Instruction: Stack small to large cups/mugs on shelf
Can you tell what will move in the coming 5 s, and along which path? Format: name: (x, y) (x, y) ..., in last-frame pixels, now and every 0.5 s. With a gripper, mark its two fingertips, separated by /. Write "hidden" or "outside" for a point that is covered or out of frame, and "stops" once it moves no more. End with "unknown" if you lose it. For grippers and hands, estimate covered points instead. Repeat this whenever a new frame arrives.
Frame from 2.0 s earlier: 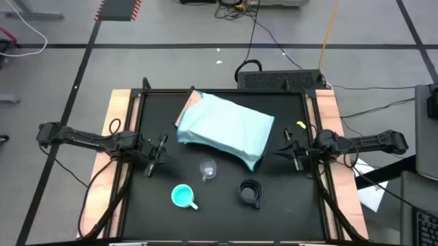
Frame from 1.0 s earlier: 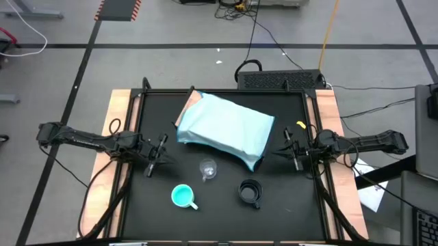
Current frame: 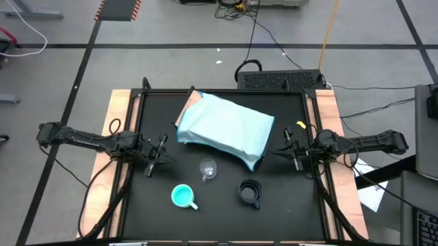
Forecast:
right gripper: (272, 152)/(272, 154) (272, 152)/(272, 154) (272, 152)/(272, 154) (272, 152)/(272, 154) (272, 152)/(272, 154) (272, 152)/(272, 154) (272, 152)/(272, 154) (272, 152)/(272, 154) (273, 153)/(273, 155) (279, 157)/(280, 160) (274, 158)/(280, 167)

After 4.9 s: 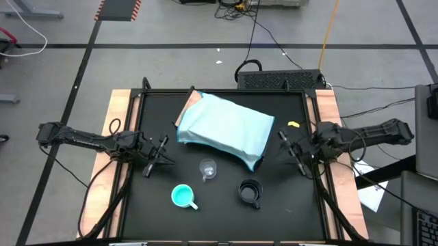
right gripper: (274, 156)/(280, 164) (272, 167)/(279, 178) (261, 173)/(268, 183) (250, 178)/(258, 189) (243, 182)/(250, 193) (241, 183)/(248, 193) (242, 183)/(248, 192) (242, 182)/(248, 192) (243, 182)/(248, 191) stops

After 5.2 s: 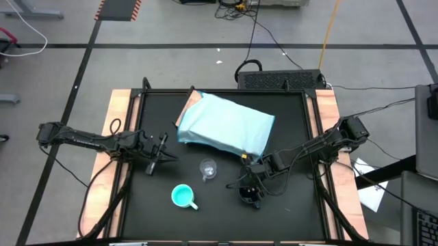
black mug: (249, 193) (250, 194) (250, 194) (251, 194) (248, 186) (247, 182) (246, 171) (247, 153) (250, 142) (253, 136) (254, 130)
right gripper: (244, 184)/(246, 187) (245, 184)/(247, 187) (246, 184)/(248, 187) (246, 183)/(248, 187) (244, 174)/(246, 178) (244, 169)/(246, 173) (244, 159)/(246, 162) (246, 141)/(247, 144) (249, 130)/(250, 133) (251, 123)/(253, 126) (253, 117)/(254, 120)

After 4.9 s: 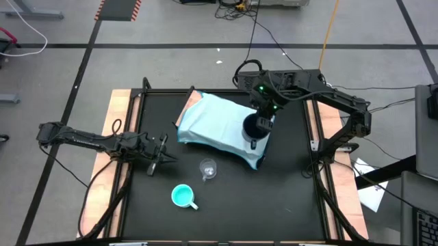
right gripper: (253, 117)/(255, 120) (251, 116)/(252, 120) (248, 117)/(250, 120) (248, 119)/(250, 122) (248, 118)/(250, 123) (246, 117)/(251, 125) (246, 116)/(251, 125) (248, 114)/(253, 123) (257, 112)/(261, 119) (265, 120)/(266, 123) (270, 145)/(270, 147)

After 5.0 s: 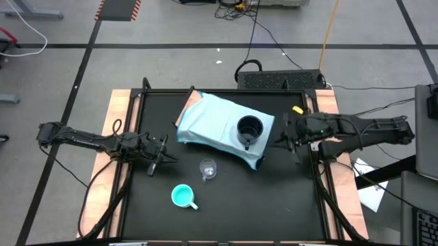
left gripper: (179, 161)/(179, 160) (179, 161)/(179, 160) (179, 161)/(179, 160) (179, 161)/(179, 160) (179, 161)/(179, 160) (177, 164)/(177, 163) (175, 167)/(175, 166) (176, 171)/(177, 170) (180, 177)/(181, 176) (181, 181)/(182, 180) (181, 185)/(183, 184)
right gripper: (270, 145)/(270, 147) (269, 163)/(270, 164) (273, 171)/(274, 172) (276, 167)/(277, 169) stops

